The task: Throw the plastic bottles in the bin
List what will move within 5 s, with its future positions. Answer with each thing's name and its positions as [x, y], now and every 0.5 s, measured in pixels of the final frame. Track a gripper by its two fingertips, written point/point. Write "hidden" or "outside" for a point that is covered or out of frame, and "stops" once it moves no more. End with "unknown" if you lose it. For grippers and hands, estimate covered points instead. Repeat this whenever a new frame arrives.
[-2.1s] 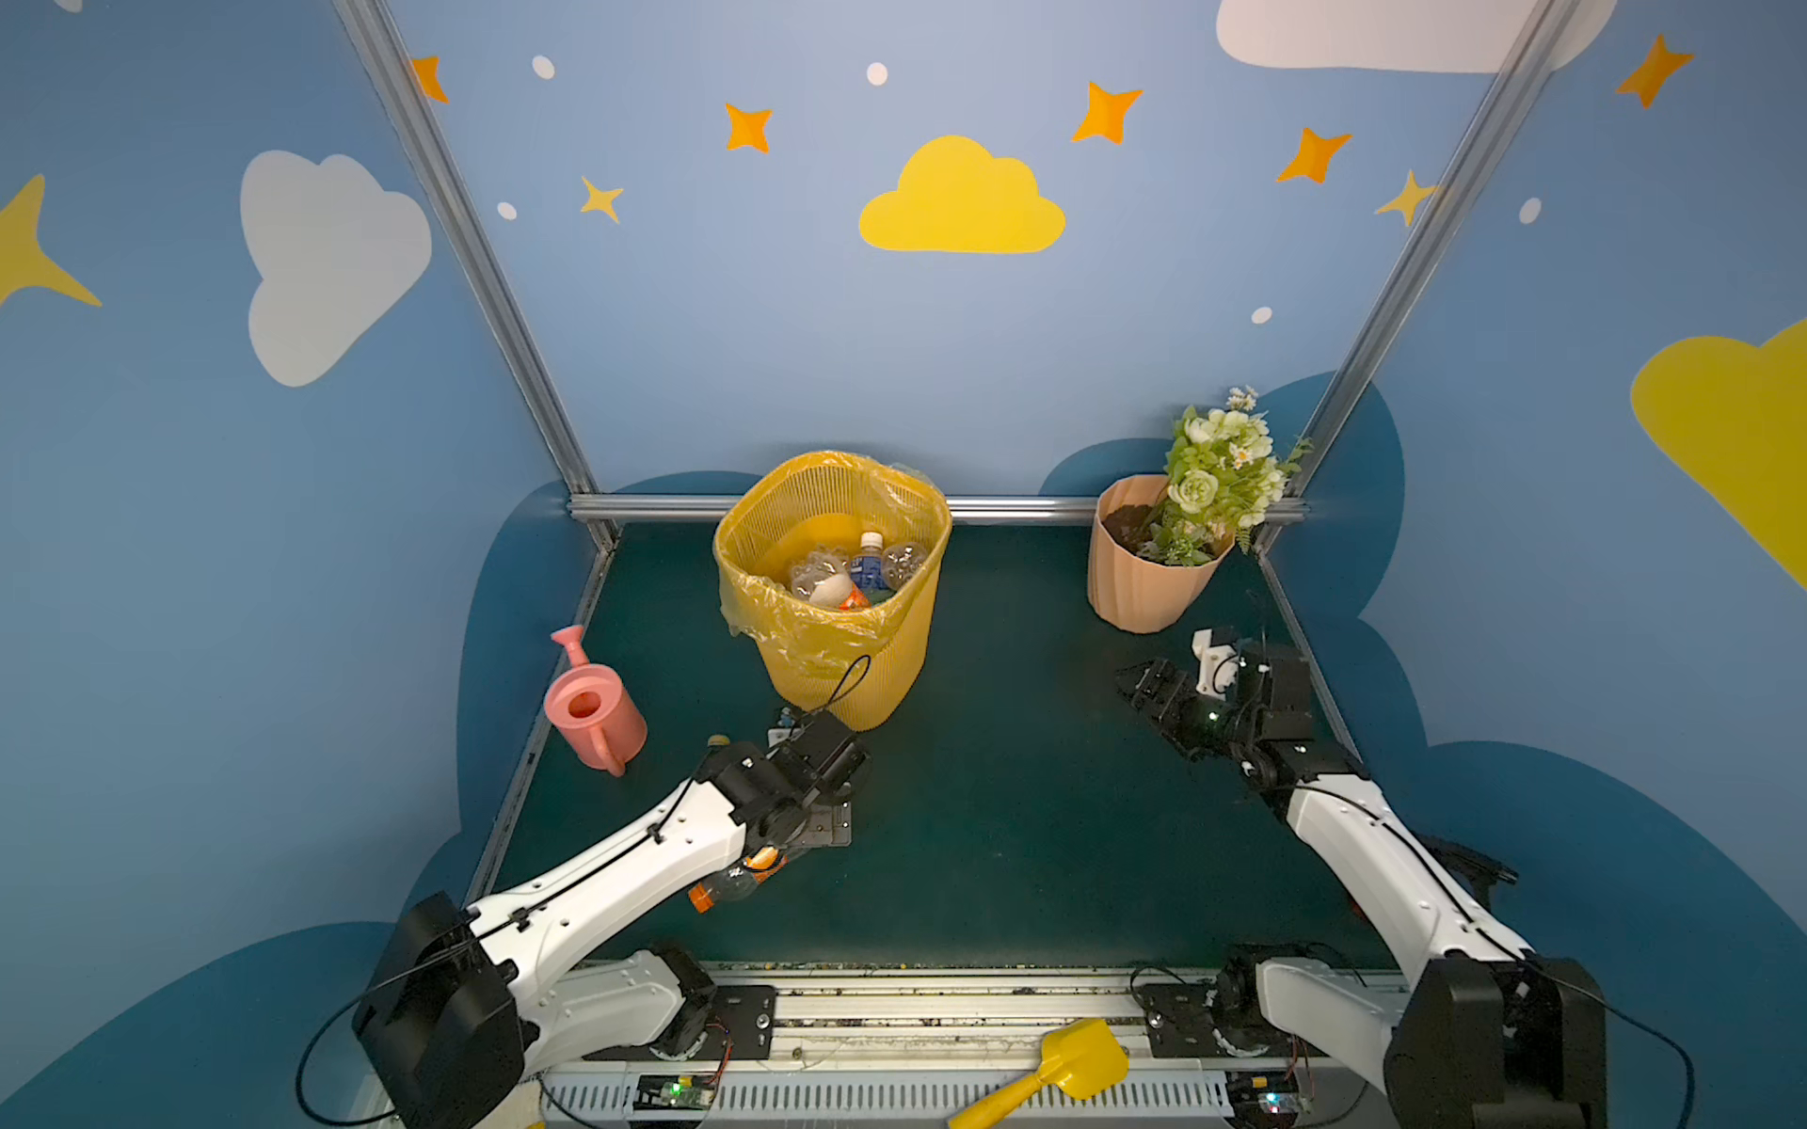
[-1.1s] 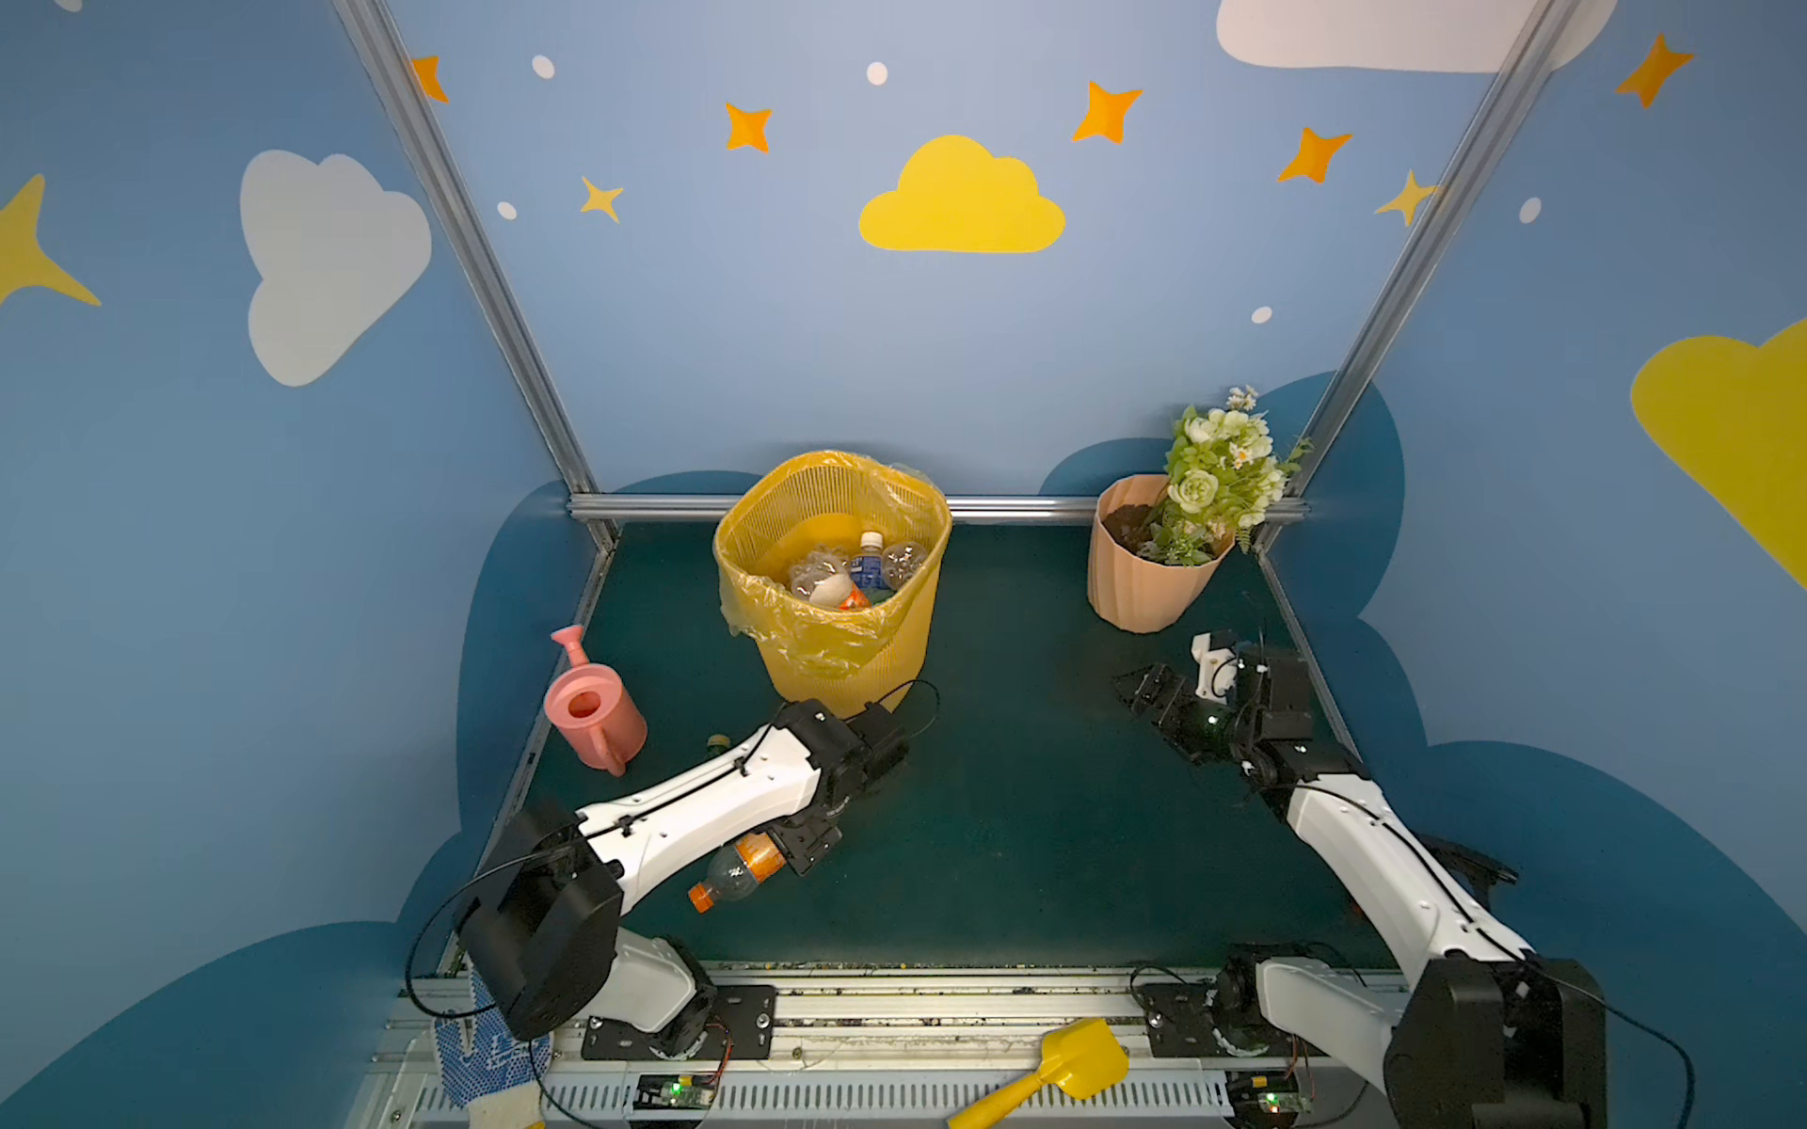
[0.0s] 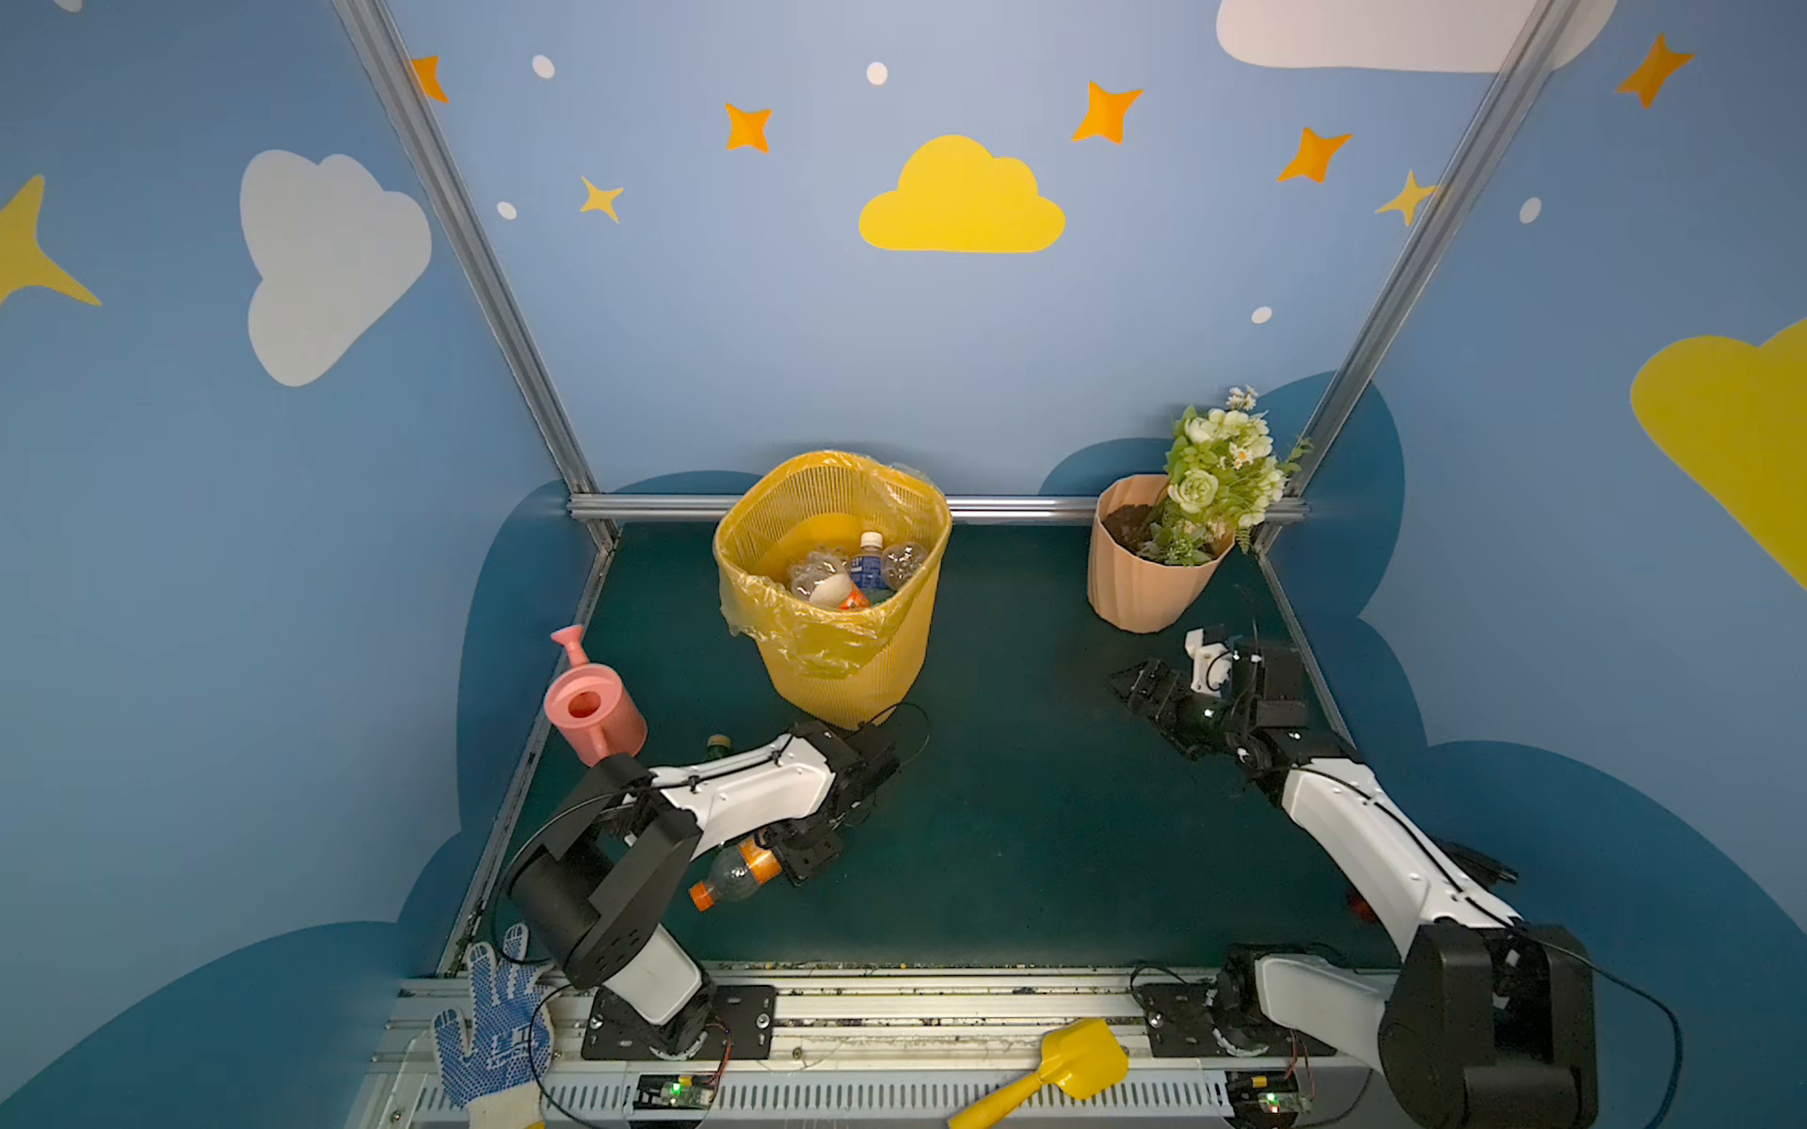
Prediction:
clear bottle with orange label: [754, 861] [805, 830] [825, 750] [810, 574] [833, 491] [848, 548] [844, 573] stops
left gripper: [805, 872]/[776, 833] [839, 835]/[807, 800] [853, 751]/[808, 727] [858, 563]/[781, 550] [838, 428]/[754, 431] [751, 396]/[657, 414] [729, 527]/[658, 536] [737, 745]/[681, 748] [743, 757]/[687, 763] [748, 770]/[694, 778] [754, 782]/[700, 793]

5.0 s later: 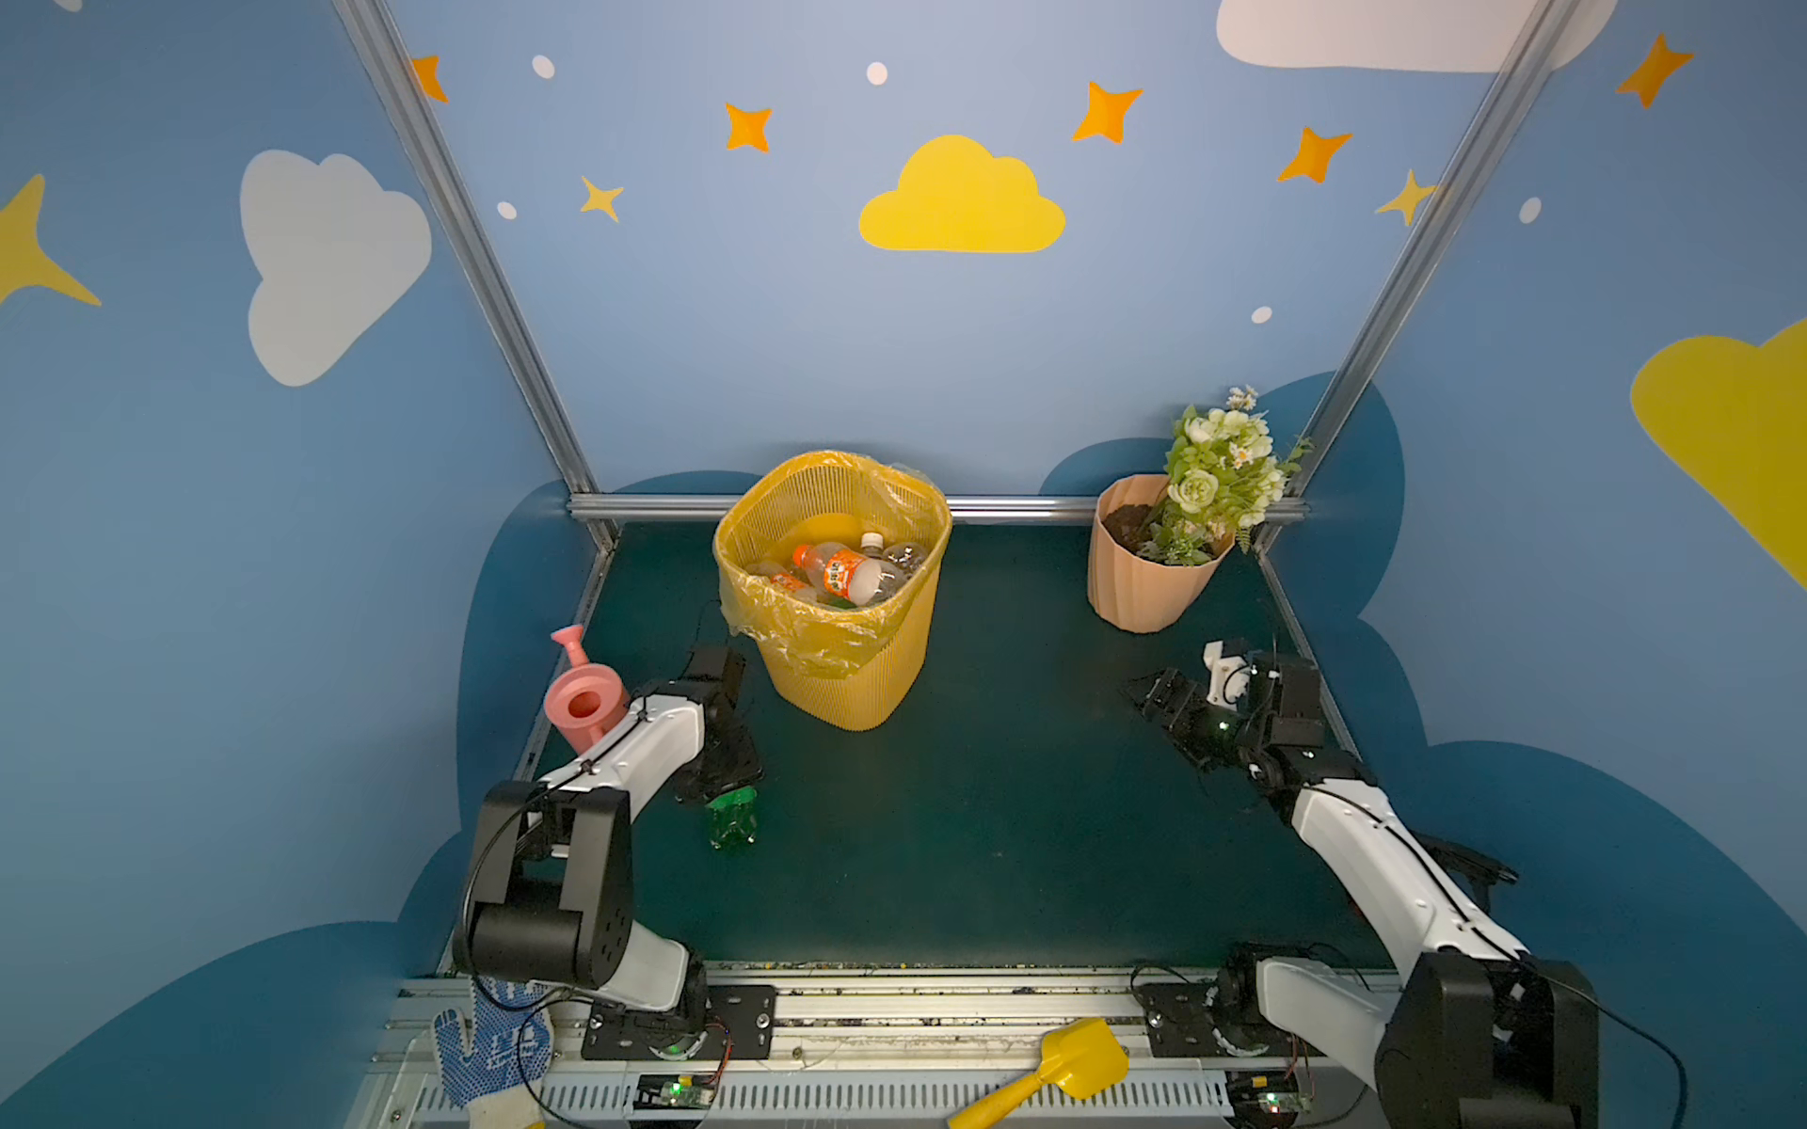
green plastic bottle: [728, 796] [713, 768] [698, 739] [689, 723] hidden hidden hidden hidden [576, 576] stops
left gripper: [754, 782]/[700, 793] [736, 758]/[685, 765] [719, 734]/[670, 737] [675, 631]/[624, 636] [673, 458]/[616, 468] [765, 489]/[708, 489] [699, 529]/[640, 529] [668, 547]/[608, 549] [669, 563]/[605, 564] [656, 561]/[588, 563] [641, 554]/[564, 562]
right gripper: [1135, 697]/[1166, 672] [1136, 697]/[1167, 672] [1137, 697]/[1168, 672] [1139, 698]/[1170, 672] [1144, 702]/[1174, 674] [1149, 704]/[1178, 677] [1143, 701]/[1173, 675] [1132, 692]/[1163, 666] [1123, 666]/[1154, 643] [1112, 649]/[1143, 624] [1103, 637]/[1132, 612]

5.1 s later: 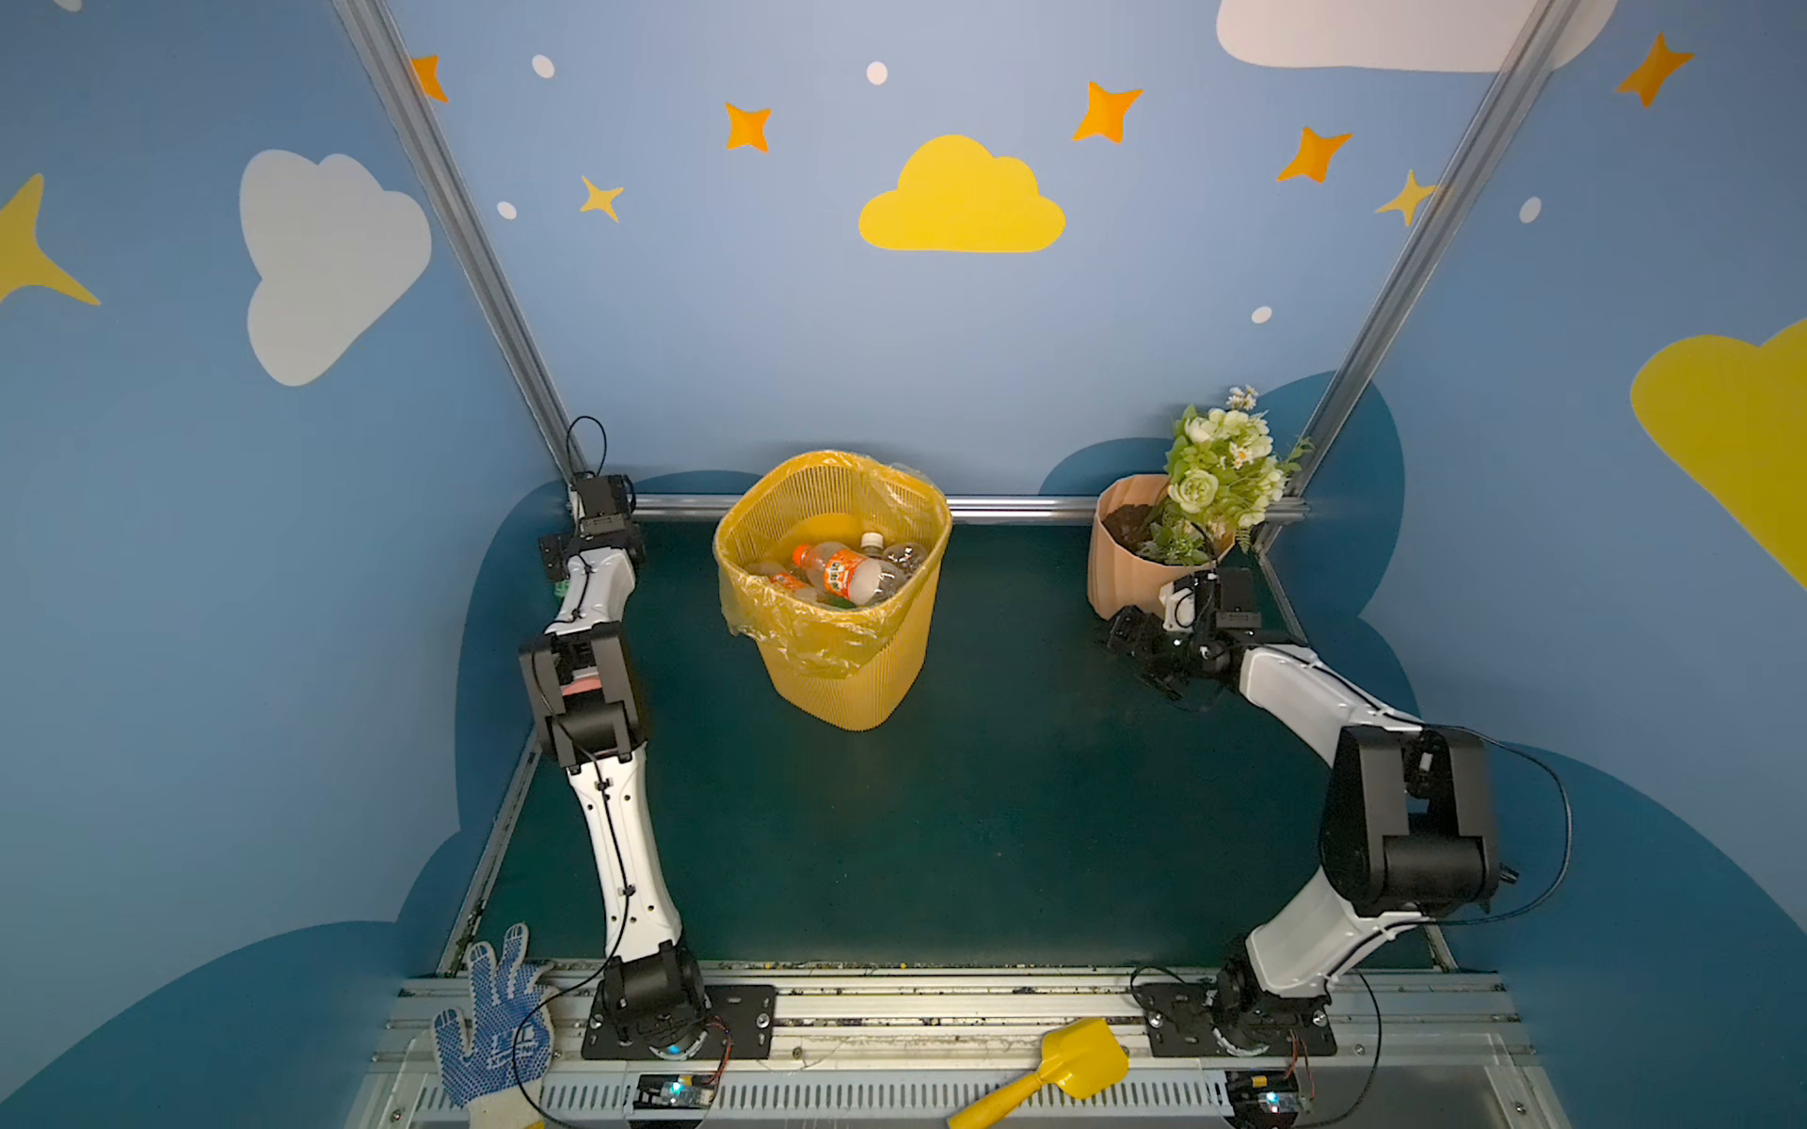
green plastic bottle: [576, 576] [576, 576] [576, 576] [578, 571] hidden hidden [651, 515] [590, 392] [700, 426] [737, 465] [774, 503]
left gripper: [638, 553]/[559, 562] [634, 557]/[558, 564] [630, 561]/[556, 567] [616, 557]/[559, 563] [629, 524]/[568, 528] [654, 515]/[603, 528] [662, 487]/[623, 513] [598, 356]/[562, 395] [700, 395]/[655, 429] [716, 507]/[656, 533] [732, 619]/[657, 638]
right gripper: [1101, 635]/[1129, 610] [1097, 632]/[1126, 607] [1093, 630]/[1122, 605] [1084, 632]/[1114, 606] [1084, 634]/[1112, 609] [1090, 636]/[1118, 611] [1096, 639]/[1125, 613] [1101, 644]/[1129, 618] [1112, 646]/[1143, 621] [1124, 676]/[1147, 649] [1135, 705]/[1151, 677]

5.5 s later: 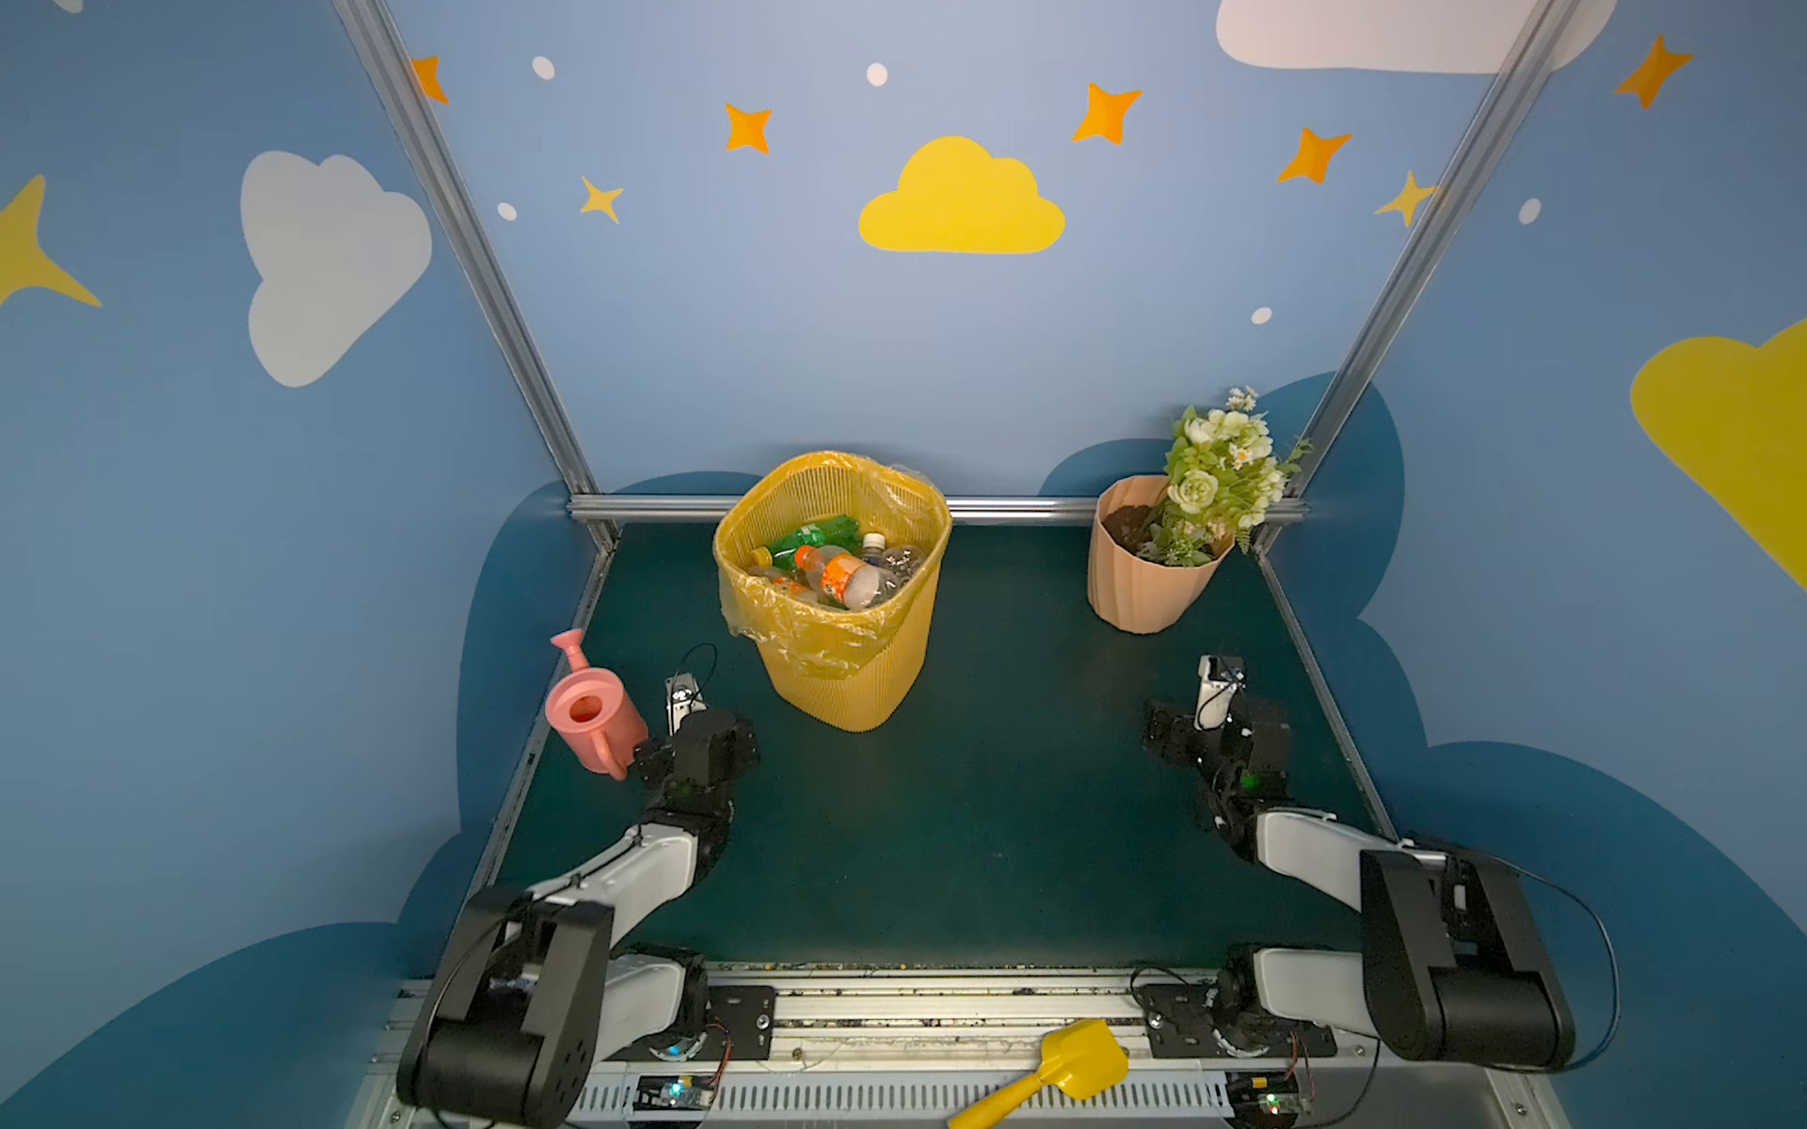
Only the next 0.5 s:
left gripper: [748, 731]/[658, 742] [742, 694]/[655, 711]

